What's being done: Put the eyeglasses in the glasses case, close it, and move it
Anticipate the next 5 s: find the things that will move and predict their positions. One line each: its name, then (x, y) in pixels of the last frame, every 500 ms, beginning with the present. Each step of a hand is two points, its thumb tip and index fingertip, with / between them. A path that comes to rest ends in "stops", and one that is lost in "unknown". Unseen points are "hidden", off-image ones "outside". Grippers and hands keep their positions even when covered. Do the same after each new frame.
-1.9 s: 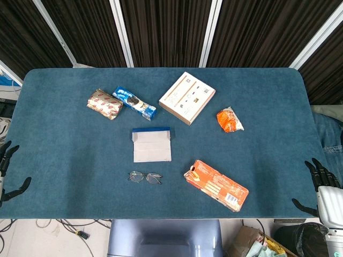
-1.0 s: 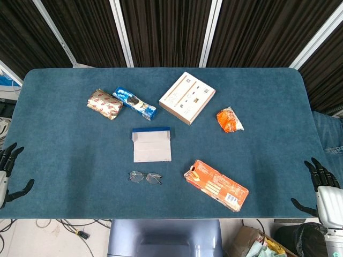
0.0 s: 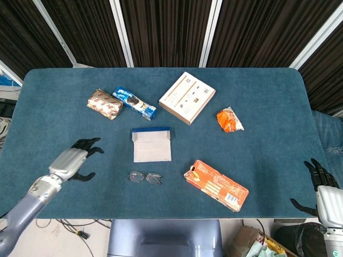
wire-frame eyeglasses: (145, 178) (145, 178) (145, 178) (145, 178) (145, 178) (145, 178) (145, 178) (145, 177) (144, 177) (143, 176) (146, 170)
left robot hand: (95, 173)/(103, 153) (131, 173)/(137, 161) (140, 172)/(145, 164) (143, 176)/(146, 170) (145, 177)/(146, 173) (145, 176)/(146, 173) (145, 176)/(146, 174) (145, 176)/(146, 174) (145, 175)/(145, 174) (144, 174)/(145, 173) (145, 168)/(146, 167)

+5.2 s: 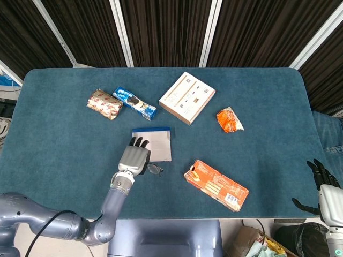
wire-frame eyeglasses: (147, 167) (151, 152) (151, 142) (155, 140) (153, 138) stops
left robot hand: (146, 165)/(147, 163) (150, 151)/(151, 149) (150, 142)/(151, 140) (155, 140)/(155, 138) (153, 139)/(153, 137) (151, 138)/(151, 135) (150, 138)/(150, 136) (150, 137)/(150, 135) (150, 137)/(150, 134) (152, 137)/(151, 133) (148, 135)/(148, 122)

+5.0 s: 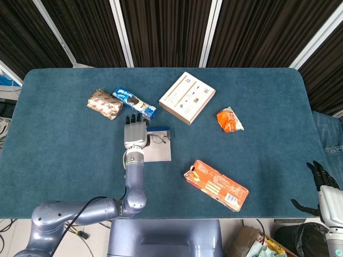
left robot hand: (148, 135)/(148, 122) (143, 146)/(146, 128) (145, 153)/(149, 131) (145, 158)/(150, 137) (144, 155)/(148, 134) (146, 155)/(149, 135) (147, 155)/(151, 135) (148, 154)/(151, 135) (148, 153)/(151, 133) (149, 150)/(151, 132) (151, 158)/(155, 138)

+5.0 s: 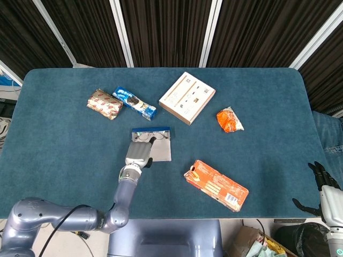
blue glasses case: (152, 145) (152, 145) (152, 145) (152, 145) (152, 145) (152, 144) (152, 144) (152, 142) (152, 139) (153, 134) (153, 133)
left robot hand: (151, 158)/(155, 138) (144, 167)/(149, 136) (146, 161)/(152, 131) (148, 164)/(158, 134) (149, 163)/(160, 136) (148, 162)/(159, 136) (148, 161)/(159, 135) (148, 158)/(158, 133) (147, 154)/(156, 129) (146, 146)/(153, 127) (146, 144)/(150, 128)

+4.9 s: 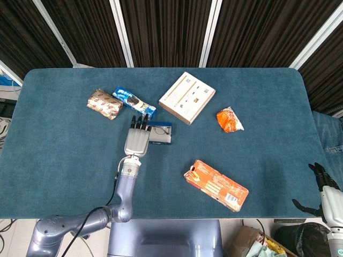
wire-frame eyeglasses: (153, 130) (153, 130) (153, 130) (153, 130) (152, 133) (147, 143) (147, 144) (152, 145) hidden hidden hidden
blue glasses case: (153, 133) (153, 134) (153, 134) (153, 135) (152, 137) (147, 145) (146, 145) (151, 146) (154, 145) (157, 144) (158, 144)
left robot hand: (146, 143)/(151, 126) (145, 146)/(149, 132) (143, 146)/(147, 133) (142, 147)/(146, 135) (141, 147)/(145, 137) (133, 152)/(136, 141) (136, 150)/(138, 136) (140, 146)/(142, 133) (144, 142)/(145, 132) (147, 140)/(149, 131) (149, 138)/(151, 129)

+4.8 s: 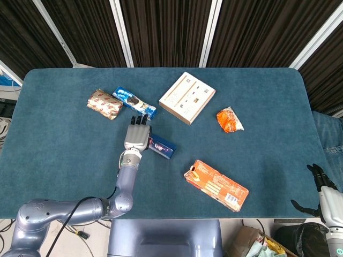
left robot hand: (149, 139)/(151, 130) (150, 138)/(152, 128) (152, 136)/(154, 125) (152, 135)/(157, 116) (152, 137)/(158, 120) (152, 141)/(160, 126) (153, 146)/(162, 130) (154, 147)/(163, 130) (152, 147)/(162, 128) (140, 147)/(151, 123) (123, 147)/(133, 119)

